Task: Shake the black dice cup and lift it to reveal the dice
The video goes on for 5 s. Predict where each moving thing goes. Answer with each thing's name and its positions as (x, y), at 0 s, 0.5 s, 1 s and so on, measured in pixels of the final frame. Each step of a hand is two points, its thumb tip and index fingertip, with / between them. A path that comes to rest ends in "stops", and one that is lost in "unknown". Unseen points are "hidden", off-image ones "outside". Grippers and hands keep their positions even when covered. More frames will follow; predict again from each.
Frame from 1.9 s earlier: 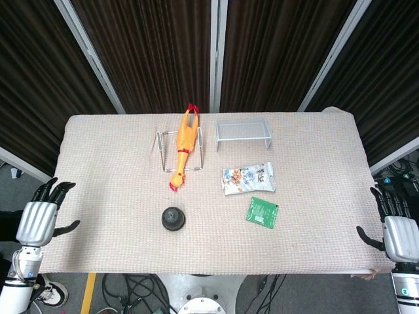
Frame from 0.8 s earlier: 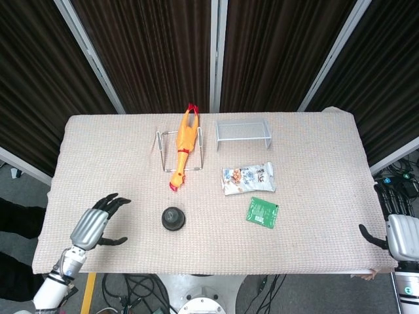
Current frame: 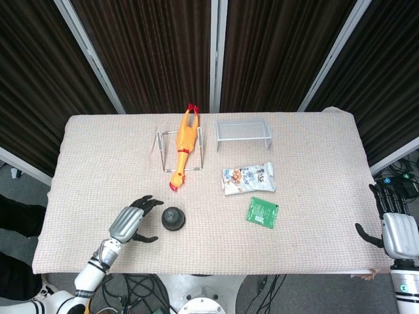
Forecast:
black dice cup: (173, 218) (173, 218) (173, 218) (173, 218) (173, 218) (173, 218) (173, 217) (172, 213) (150, 183) (135, 178) (135, 155)
black round dice tray: (174, 219) (174, 219) (174, 219) (174, 219) (174, 219) (174, 219) (174, 218) (173, 214) (152, 184) (136, 180) (137, 155)
left robot hand: (157, 238)/(163, 203) (166, 238)/(172, 204) (169, 235)/(175, 202) (172, 234)/(178, 201) (173, 233)/(179, 201) (173, 233)/(180, 201) (174, 232)/(181, 203) (173, 227)/(179, 201) (152, 198)/(156, 170) (138, 194)/(140, 165) (141, 171)/(141, 139)
right robot hand: (356, 224)/(370, 185) (359, 224)/(373, 186) (360, 225)/(374, 186) (362, 225)/(376, 185) (363, 226)/(377, 185) (364, 226)/(378, 186) stops

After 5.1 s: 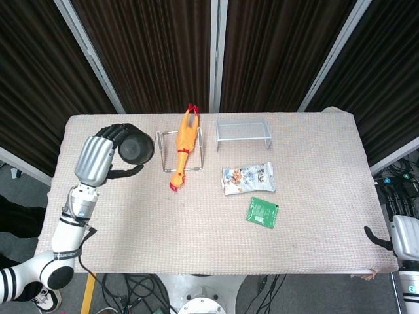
black dice cup: (136, 148) (138, 188) (162, 183) (163, 162) (191, 198) (130, 146) (183, 202) (132, 156) (157, 200) (164, 207) (163, 205)
black round dice tray: (137, 148) (139, 190) (163, 183) (164, 163) (192, 200) (131, 147) (185, 203) (133, 157) (158, 201) (165, 208) (164, 206)
left robot hand: (143, 166)/(141, 132) (139, 204)/(142, 175) (164, 198)/(169, 169) (165, 177)/(168, 148) (191, 215)/(199, 185) (135, 160)/(132, 133) (184, 218)/(191, 188) (137, 170)/(134, 143) (160, 214)/(163, 187) (167, 220)/(170, 194) (167, 218)/(168, 193)

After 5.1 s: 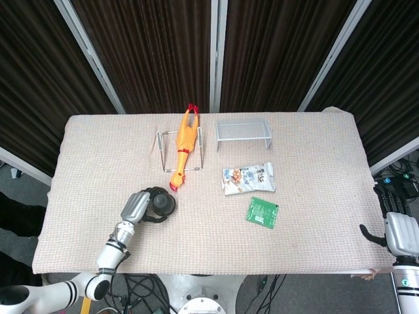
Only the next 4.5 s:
black dice cup: (163, 204) (165, 206) (164, 208) (164, 208) (164, 204) (160, 196) (146, 181) (147, 180) (145, 184) (145, 184)
left robot hand: (167, 217)/(168, 192) (168, 220)/(170, 194) (168, 222)/(170, 191) (168, 221)/(171, 192) (167, 216)/(170, 190) (163, 208)/(165, 181) (148, 193)/(148, 164) (135, 187)/(129, 152) (97, 193)/(88, 156) (72, 217)/(67, 180)

